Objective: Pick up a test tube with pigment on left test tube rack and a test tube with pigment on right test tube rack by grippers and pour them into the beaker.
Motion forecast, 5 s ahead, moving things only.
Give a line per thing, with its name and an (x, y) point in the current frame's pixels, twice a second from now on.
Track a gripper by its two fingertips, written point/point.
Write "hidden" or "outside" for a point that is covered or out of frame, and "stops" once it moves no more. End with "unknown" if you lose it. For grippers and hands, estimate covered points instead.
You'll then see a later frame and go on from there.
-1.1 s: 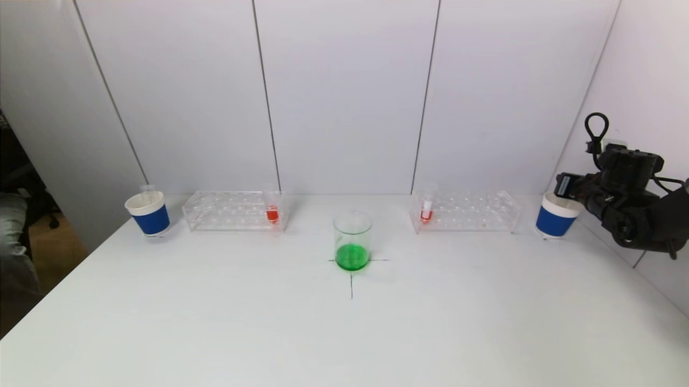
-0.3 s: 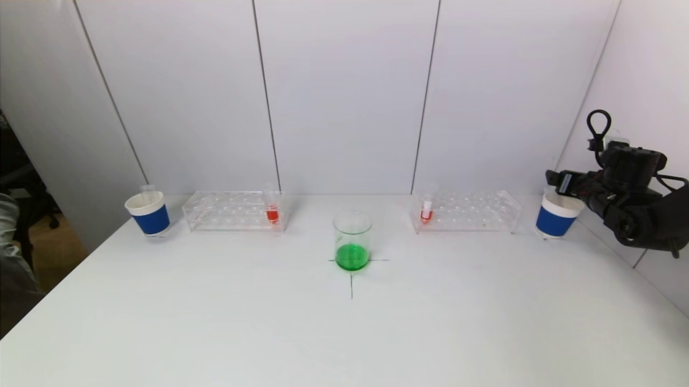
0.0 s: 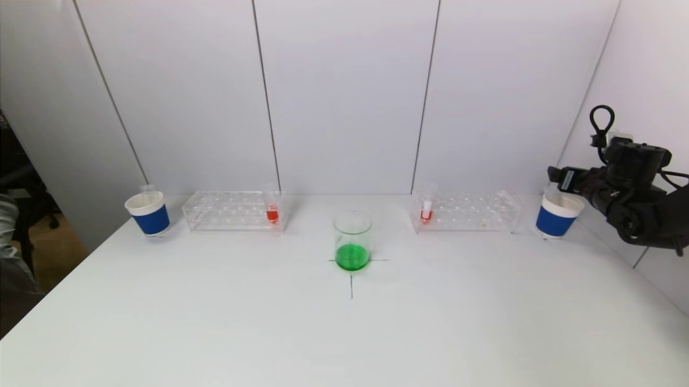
robot's right gripper: (555, 164)/(605, 174) (547, 148)/(600, 155) (545, 141)/(605, 144) (591, 162)/(669, 165) (674, 239)/outside outside outside outside outside outside outside

